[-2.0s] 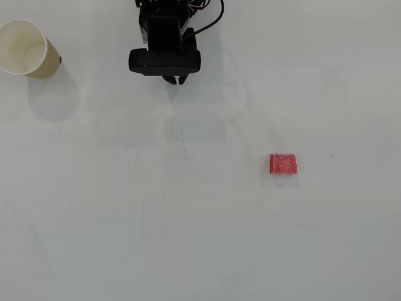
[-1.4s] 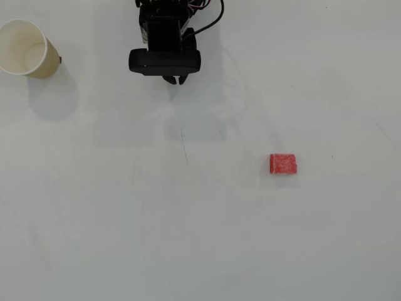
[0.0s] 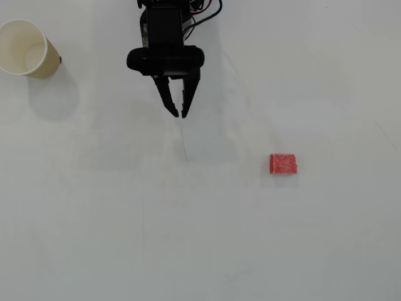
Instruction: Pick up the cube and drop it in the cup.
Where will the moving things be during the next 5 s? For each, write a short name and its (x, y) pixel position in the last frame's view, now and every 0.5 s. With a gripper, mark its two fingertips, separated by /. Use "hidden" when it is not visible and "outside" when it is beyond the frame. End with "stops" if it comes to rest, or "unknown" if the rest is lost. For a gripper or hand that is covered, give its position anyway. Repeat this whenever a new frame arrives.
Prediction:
gripper: (181, 119)/(181, 119) (187, 131)/(187, 131) (205, 129)/(205, 129) (230, 120)/(230, 120) (246, 112)/(246, 112) (245, 115)/(245, 115) (248, 115)/(206, 136) (241, 99)/(176, 136) (257, 115)/(193, 155) (272, 133)/(210, 175) (293, 137)/(235, 184)

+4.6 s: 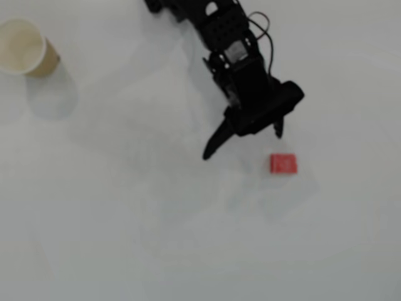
red cube: (283, 164) (283, 164) (283, 164) (283, 165) (283, 169) (284, 170) (281, 175) (278, 180) (276, 182) stops
gripper: (278, 134)/(217, 177) (294, 138)/(237, 184) (293, 142)/(238, 187) (293, 151)/(238, 195) (294, 157)/(239, 200) (293, 158)/(239, 200) (296, 167)/(241, 208) (290, 177)/(232, 216) (290, 178)/(237, 213) (287, 182)/(255, 203) (285, 182)/(272, 190)

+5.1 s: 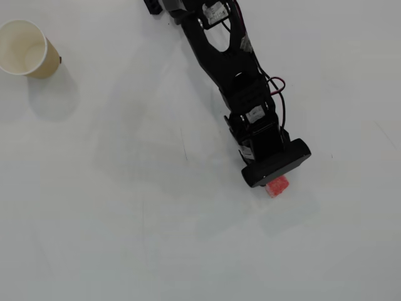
red cube: (275, 184) (278, 188) (279, 190) (280, 191) (282, 192) (271, 193) (256, 195) (209, 183) (139, 164) (78, 129) (46, 98)
gripper: (284, 182)/(272, 190) (285, 186)/(273, 193) (289, 192)/(278, 199) (290, 192)/(280, 198) (290, 192)/(280, 198) (293, 196)/(283, 202) (273, 199)/(262, 205) (232, 197)/(219, 201) (153, 176)/(138, 175) (87, 143)/(73, 138) (37, 110)/(24, 100)

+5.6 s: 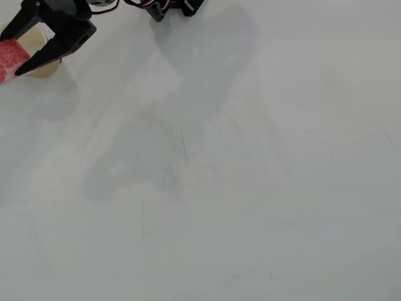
red cube: (8, 61) (2, 35) (0, 31) (0, 38) (3, 45) (8, 45) (14, 44) (21, 44) (14, 45) (11, 46) (10, 47)
gripper: (4, 78)/outside outside outside outside outside (8, 56)/outside (16, 56)/(8, 45) (25, 55)/(18, 44) (25, 54)/(19, 43) (12, 57)/(5, 46) (12, 58)/(5, 47)

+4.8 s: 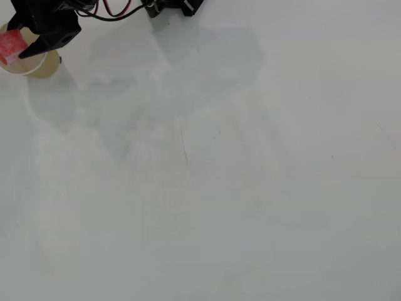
red cube: (11, 47) (8, 48) (17, 49) (25, 51) (32, 53) stops
gripper: (13, 58)/(6, 47) (11, 58)/(4, 47) (9, 58)/(2, 47) (4, 58)/outside (9, 53)/outside (13, 52)/outside (5, 58)/outside (25, 83)/(25, 83) (110, 131)/(110, 131) (167, 117)/(167, 117) (180, 87)/(180, 87)

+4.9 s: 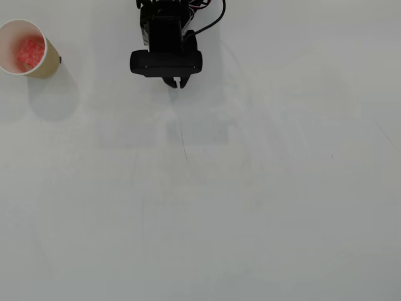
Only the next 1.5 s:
gripper: (180, 91)/(180, 91) (180, 80)/(180, 80) stops

